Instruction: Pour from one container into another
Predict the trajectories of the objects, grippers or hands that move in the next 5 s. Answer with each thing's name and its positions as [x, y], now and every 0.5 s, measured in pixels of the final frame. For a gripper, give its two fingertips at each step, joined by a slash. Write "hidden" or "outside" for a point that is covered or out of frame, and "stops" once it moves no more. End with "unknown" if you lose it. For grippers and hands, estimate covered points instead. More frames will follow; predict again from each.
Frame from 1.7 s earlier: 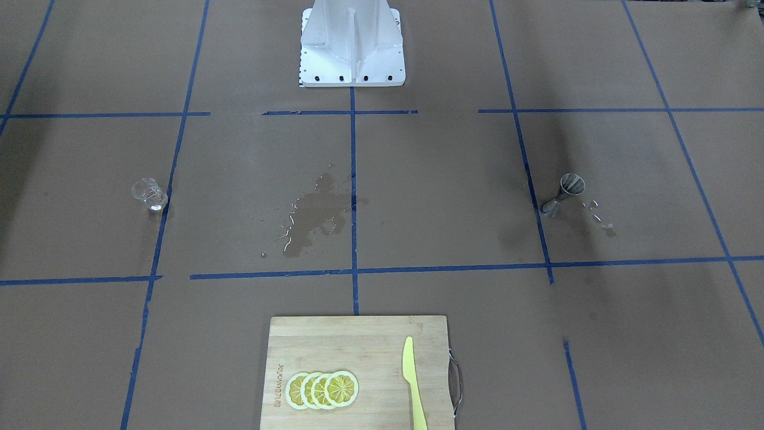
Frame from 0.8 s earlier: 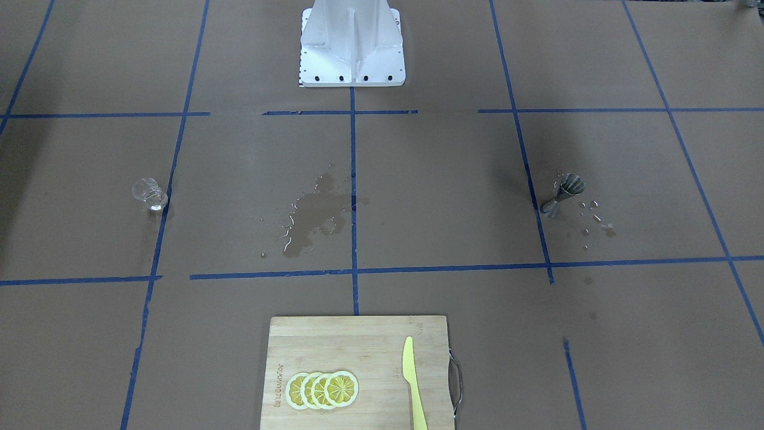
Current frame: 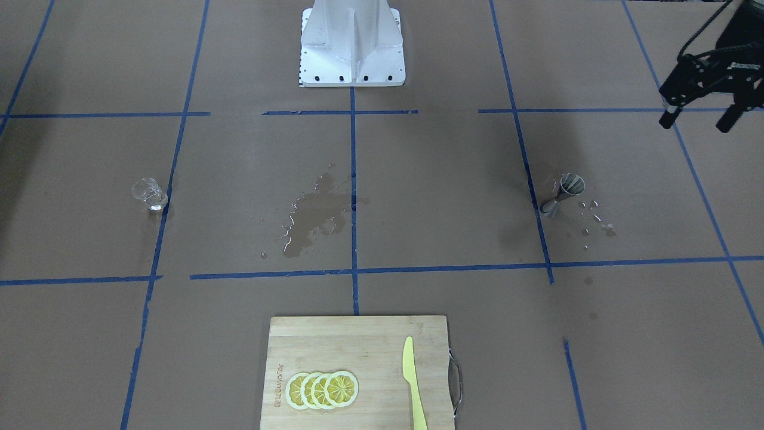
robot's left gripper: [721, 131]/[667, 127] [650, 109]/[607, 105] [613, 113]/[574, 112] [591, 127]/[554, 133] [578, 165]/[543, 171] [569, 180]/[534, 187] [573, 184]/[539, 192] [573, 188]/[539, 195] [581, 197]/[547, 206] [579, 201]/[548, 210] [574, 208]/[546, 215]
robot's right gripper: outside outside outside outside outside [67, 140]/[12, 144] [111, 130]/[61, 132] [113, 123]/[64, 128] [128, 126]/[79, 130] [131, 135]/[85, 140] [135, 134]/[89, 140]

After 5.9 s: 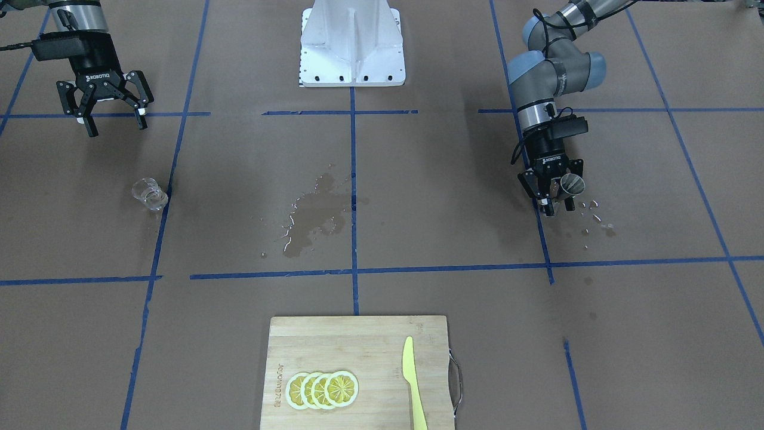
steel jigger: [563, 193] [561, 186] [559, 179] [549, 174] [536, 171] stops
robot's left gripper: [572, 211]/[551, 216] [571, 211]/[563, 212] [559, 198]/[551, 199] [550, 195]/[542, 195] [534, 196]/[525, 196] stops
robot's right gripper: [143, 130]/[97, 137] [143, 130]/[98, 137] [143, 132]/[97, 138] [155, 133]/[110, 139] [167, 147]/[123, 152] [168, 162]/[127, 165] [169, 188]/[128, 188] [168, 196]/[127, 195] [173, 199]/[134, 199] [175, 201]/[141, 201] [172, 202]/[145, 203]

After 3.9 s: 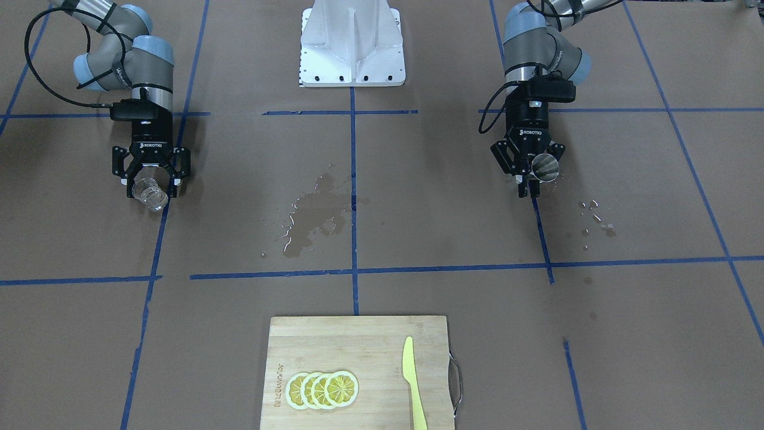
clear glass measuring cup: [150, 195] [152, 195] [153, 195] [154, 195] [158, 194] [162, 192] [169, 193] [196, 185] [224, 178] [249, 171] [269, 163]
steel jigger: [534, 172] [532, 172] [531, 171] [529, 171] [503, 170] [474, 170] [436, 167] [396, 160] [373, 162] [357, 166] [345, 168]
robot's left gripper: [534, 197]/[524, 197] [533, 197]/[524, 197] [531, 197]/[522, 197] [527, 197]/[517, 196] [515, 196]/[505, 195] [472, 197]/[462, 196] [432, 193]/[423, 190] [393, 183]/[384, 179] [366, 182]/[358, 177] [351, 188]/[344, 183] [338, 191]/[331, 186]
robot's right gripper: [172, 199]/[133, 198] [175, 201]/[141, 201] [172, 202]/[144, 203] [168, 203]/[144, 204] [171, 200]/[146, 203] [178, 199]/[152, 203] [182, 201]/[154, 208] [210, 193]/[181, 200] [243, 186]/[214, 192] [259, 179]/[232, 186] [293, 167]/[270, 174]

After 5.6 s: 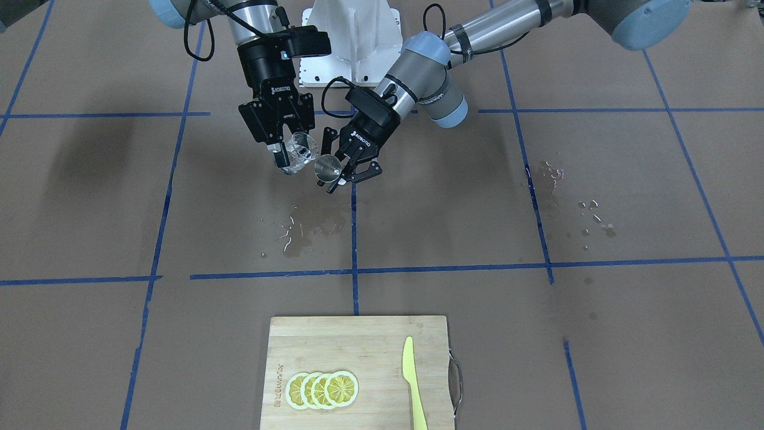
clear glass measuring cup: [296, 153] [294, 156] [291, 158] [289, 161] [289, 161] [290, 161] [291, 156] [293, 150] [294, 145] [296, 139] [298, 136]
robot's right gripper: [304, 161]/[285, 167] [298, 166]/[279, 172] [297, 169]/[281, 173] [293, 171]/[280, 174] [294, 169]/[283, 171] [293, 167]/[284, 169] [289, 166]/[283, 166] [294, 161]/[291, 159] [293, 158]/[293, 156] [295, 151]/[294, 148] [299, 149]/[290, 146]

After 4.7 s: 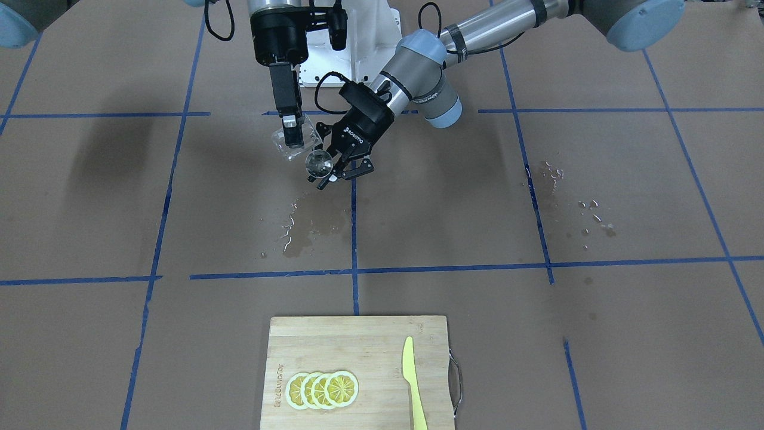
clear glass measuring cup: [296, 137] [298, 135] [295, 134] [267, 140] [232, 148] [197, 156] [171, 164] [152, 172] [137, 179] [124, 186] [124, 187]
steel jigger: [321, 166] [321, 164] [333, 165] [387, 175] [455, 190] [522, 204] [573, 205] [614, 199] [614, 191] [593, 182] [581, 178]
robot's left gripper: [318, 188]/[311, 182] [317, 186]/[310, 180] [327, 186]/[319, 180] [359, 207]/[350, 201] [423, 223]/[414, 218] [515, 236]/[505, 233] [580, 231]/[570, 229] [629, 226]/[619, 226] [603, 210]/[594, 210] [590, 203]/[581, 203] [584, 198]/[576, 199]
robot's right gripper: [296, 150]/[293, 146] [301, 148]/[290, 145] [305, 144]/[284, 143] [275, 146]/[245, 147] [236, 154]/[204, 156] [213, 165]/[184, 166] [188, 176]/[159, 176] [168, 184]/[140, 182] [146, 196]/[121, 196] [132, 201]/[107, 200] [137, 197]/[112, 197]

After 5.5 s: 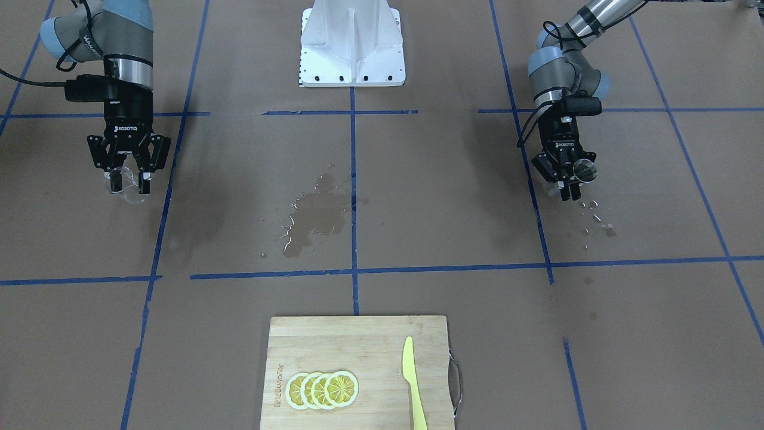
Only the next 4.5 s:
robot's left gripper: [576, 200]/[568, 200] [573, 201]/[564, 202] [572, 202]/[563, 202] [571, 202]/[562, 203] [572, 202]/[560, 202] [573, 202]/[557, 203] [574, 201]/[555, 202] [577, 197]/[538, 198] [572, 192]/[532, 191] [576, 185]/[536, 182]

